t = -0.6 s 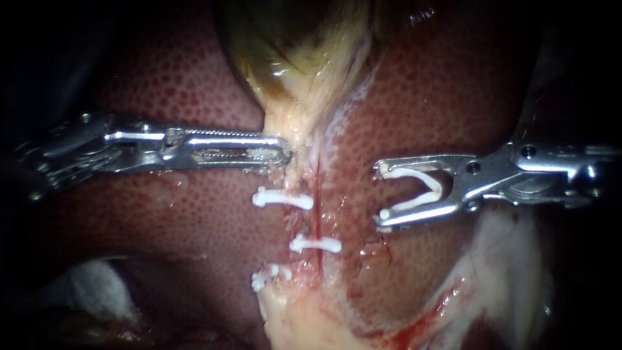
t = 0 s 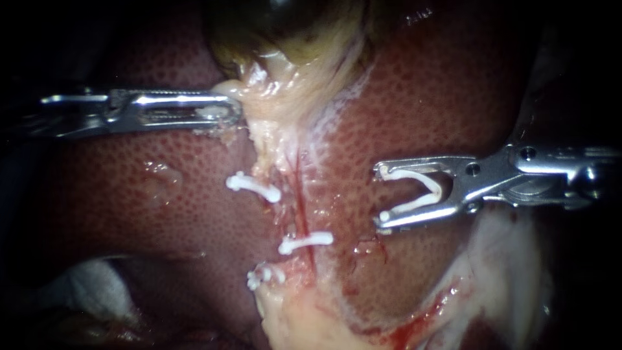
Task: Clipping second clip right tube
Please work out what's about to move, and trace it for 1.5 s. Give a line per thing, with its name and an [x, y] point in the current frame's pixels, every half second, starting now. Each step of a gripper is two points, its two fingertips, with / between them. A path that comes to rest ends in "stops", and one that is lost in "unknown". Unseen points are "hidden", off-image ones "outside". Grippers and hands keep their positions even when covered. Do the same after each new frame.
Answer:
white surgical clip: [412, 193] [399, 199] [323, 214] [298, 236]
left gripper: [240, 105]/[239, 119] [223, 95]/[221, 110] [224, 98]/[222, 113] [226, 101]/[224, 116]
right gripper: [376, 168]/[377, 227] [363, 174]/[364, 231] [295, 192]/[290, 239] [275, 219]/[270, 263]

